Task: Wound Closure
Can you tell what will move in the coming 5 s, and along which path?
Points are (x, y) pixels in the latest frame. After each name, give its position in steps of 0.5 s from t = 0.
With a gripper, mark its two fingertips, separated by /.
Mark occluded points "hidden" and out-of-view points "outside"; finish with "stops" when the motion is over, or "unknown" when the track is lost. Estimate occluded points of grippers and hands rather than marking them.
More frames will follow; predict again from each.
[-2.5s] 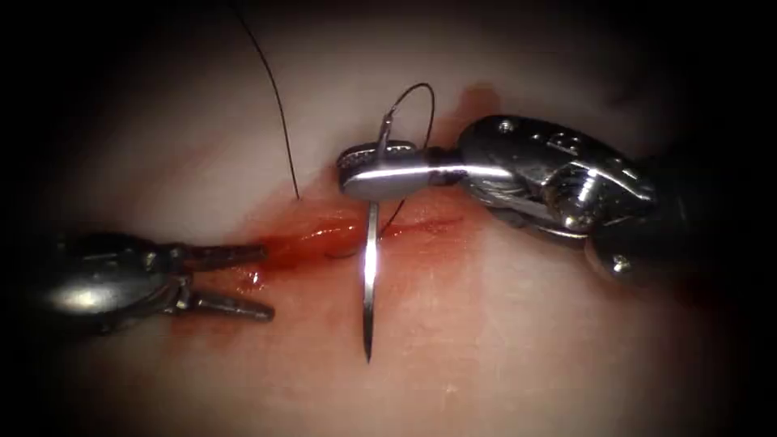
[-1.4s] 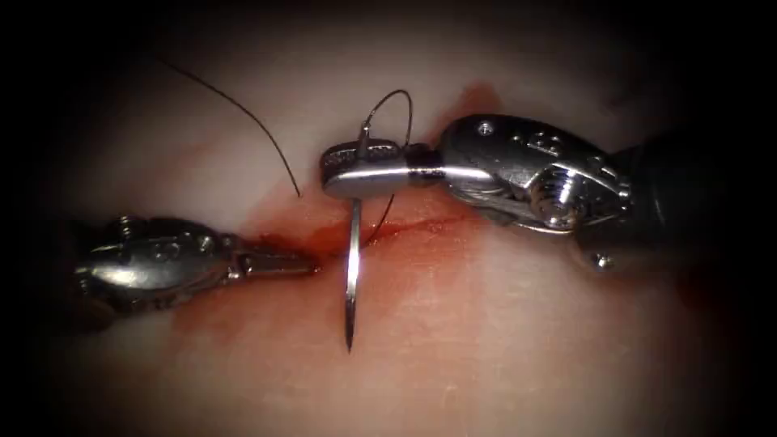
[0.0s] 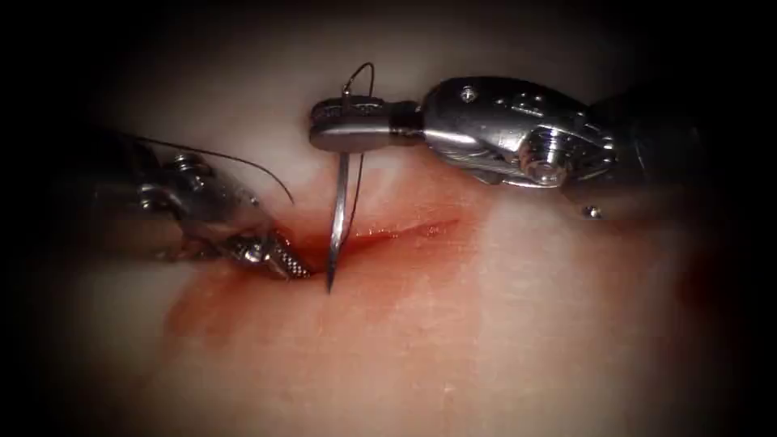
curved suture needle: (340, 191) (308, 200) (314, 206) (313, 206) (311, 212) (309, 217) (306, 223) (303, 229) (299, 236) (301, 242) (304, 271)
black suture thread: (297, 176) (279, 172) (279, 172) (279, 172) (284, 168) (288, 165) (289, 166) (289, 169) (289, 172) (289, 171) (283, 185)
left gripper: (308, 272)/(299, 278) (290, 279)/(280, 286) (262, 318)/(256, 336) (310, 342)/(305, 357) (311, 351)/(305, 365) (313, 359)/(306, 372) (311, 362)/(304, 375) (307, 363)/(301, 376) (304, 365)/(298, 377) (300, 365)/(294, 378) (296, 365)/(290, 378)
right gripper: (312, 113)/(310, 137) (273, 121)/(272, 144) (278, 126)/(277, 151) (276, 129)/(274, 153) (273, 131)/(272, 155) (271, 133)/(270, 156) (264, 141)/(263, 163) (256, 150)/(256, 172) (248, 158)/(248, 180) (252, 167)/(251, 189) (255, 203)/(253, 224)

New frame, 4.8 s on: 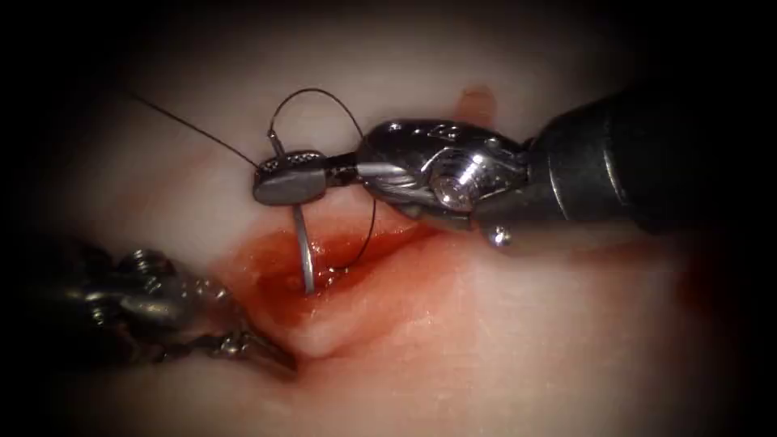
curved suture needle: (303, 245) (305, 310) (310, 295) (308, 263) (308, 255) (308, 255) (308, 253) (308, 274) (306, 334) (304, 395) (266, 326)
black suture thread: (289, 170) (273, 206) (303, 218) (306, 212) (291, 212) (291, 212) (291, 212) (289, 218) (282, 231) (276, 245) (265, 221)
left gripper: (297, 365)/(291, 378) (294, 364)/(289, 378) (289, 358)/(285, 371) (290, 331)/(286, 361) (315, 326)/(311, 359) (313, 295)/(312, 350) (341, 289)/(340, 354) (358, 294)/(359, 333) outside outside outside
right gripper: (256, 172)/(255, 194) (253, 249)/(251, 269) (274, 240)/(266, 291) (380, 208)/(387, 269) (378, 245)/(388, 314) (381, 282)/(394, 352) (378, 286)/(390, 355) (373, 288)/(385, 358) (372, 290)/(384, 359) (370, 291)/(382, 361) (361, 284)/(371, 356)

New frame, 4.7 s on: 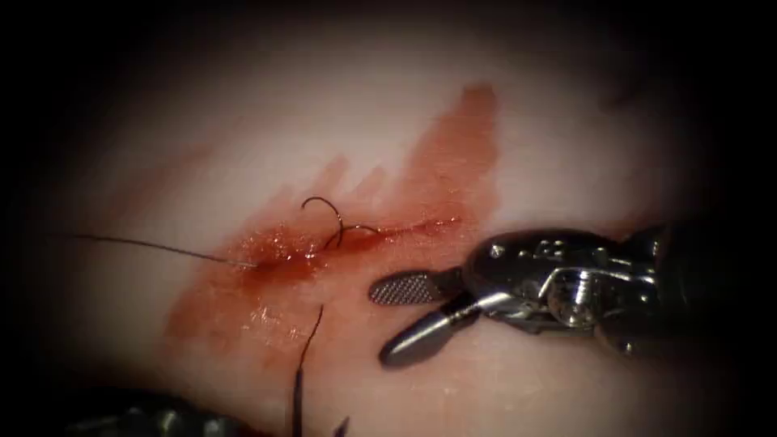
curved suture needle: (303, 419) (241, 264) (188, 148) (174, 187) (160, 227) (138, 257) (117, 265) (33, 225) (55, 238) (79, 247) (96, 251)
black suture thread: (273, 250) (260, 202) (251, 164) (262, 164) (273, 164) (277, 169) (270, 166) (267, 149) (275, 142) (283, 140) (279, 171)
left gripper: outside outside (234, 215)/(239, 270) (214, 260)/(220, 308) (194, 305)/(202, 347) (164, 334)/(172, 372) (137, 339)/(143, 374) (49, 280)/(53, 311) (72, 288)/(78, 318) (98, 298)/(106, 327) (118, 307)/(126, 337)
right gripper: (369, 291)/(381, 362) (355, 280)/(364, 352) (342, 276)/(349, 345) (333, 305)/(338, 352) (324, 334)/(327, 360) (311, 362)/(324, 393) (333, 351)/(352, 423) (373, 296)/(372, 384) (334, 265)/(327, 350) (318, 285)/(314, 327) (310, 368)/(312, 385)

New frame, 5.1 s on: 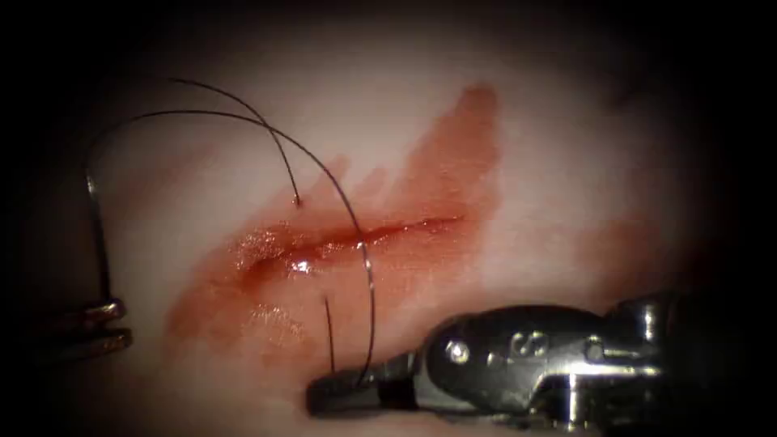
curved suture needle: (100, 252) (87, 248) (65, 238) (70, 239) (75, 242) (76, 243) (76, 244) (78, 244) (83, 245) stops
black suture thread: (277, 182) (284, 167) (290, 149) (296, 141) (312, 144) (314, 148) (311, 150) (308, 152) (303, 152) (310, 164) (316, 182)
left gripper: (123, 310)/(130, 339) (108, 302)/(116, 330) (80, 288)/(88, 315) (87, 292)/(95, 319) (93, 296)/(101, 322) (94, 296)/(102, 323) (94, 296)/(103, 324) (96, 297)/(104, 324) (101, 297)/(109, 325) stops
right gripper: (307, 390)/(310, 407) (312, 358)/(340, 432) (365, 291)/(373, 381) (319, 287)/(319, 336) (315, 323)/(316, 341) (349, 325)/(357, 369) (387, 316)/(404, 398) (385, 295)/(401, 394) (314, 257)/(321, 345) (323, 316)/(324, 330) (305, 395)/(307, 413)

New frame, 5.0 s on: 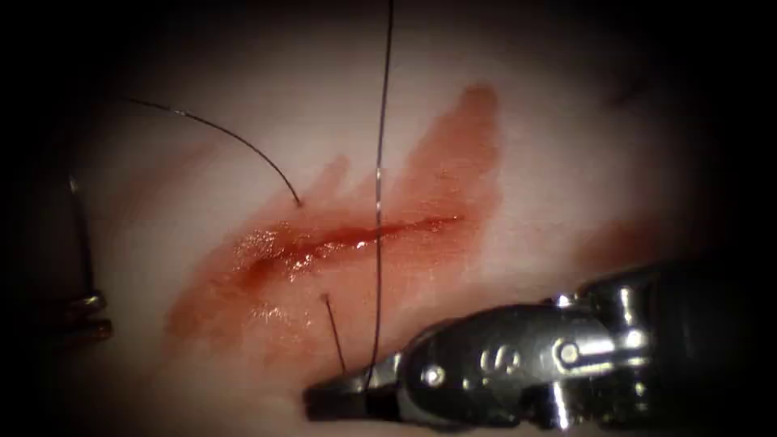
black suture thread: (316, 182) (332, 177) (349, 171) (356, 170) (360, 170) (364, 170) (384, 175) (403, 181) (407, 182) stops
right gripper: (305, 395)/(307, 413) (380, 363)/(394, 419) (455, 331)/(480, 425) (437, 332)/(458, 409) (395, 341)/(407, 389) (353, 351)/(357, 368) (378, 360)/(407, 399) (402, 368)/(457, 431) (372, 356)/(414, 406) (329, 338)/(346, 367) (312, 356)/(315, 372)

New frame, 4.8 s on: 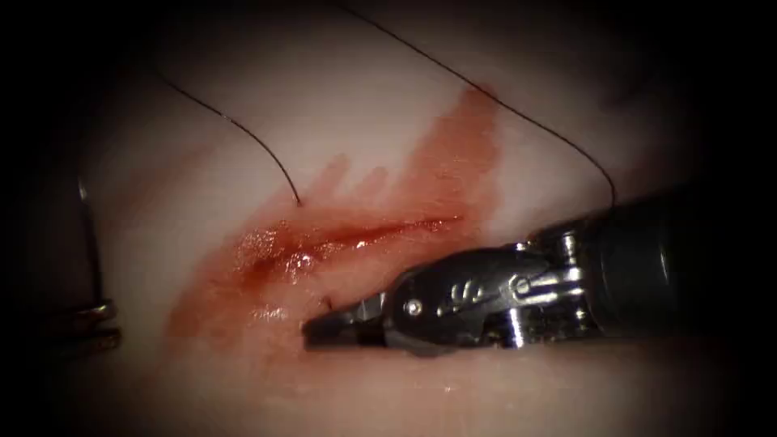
black suture thread: (407, 182) (413, 188) (407, 206) (358, 158) (350, 176) (342, 194) (334, 212) (359, 179) (370, 164) (387, 182) (414, 212)
right gripper: (303, 328)/(306, 344) (324, 398)/(329, 414) (354, 435)/(358, 435) (418, 294)/(441, 388) (398, 342)/(414, 405) (378, 389)/(388, 421) (358, 435)/(362, 435) (407, 337)/(422, 404) (361, 276)/(379, 369) (357, 316)/(369, 379) (436, 403)/(443, 420)

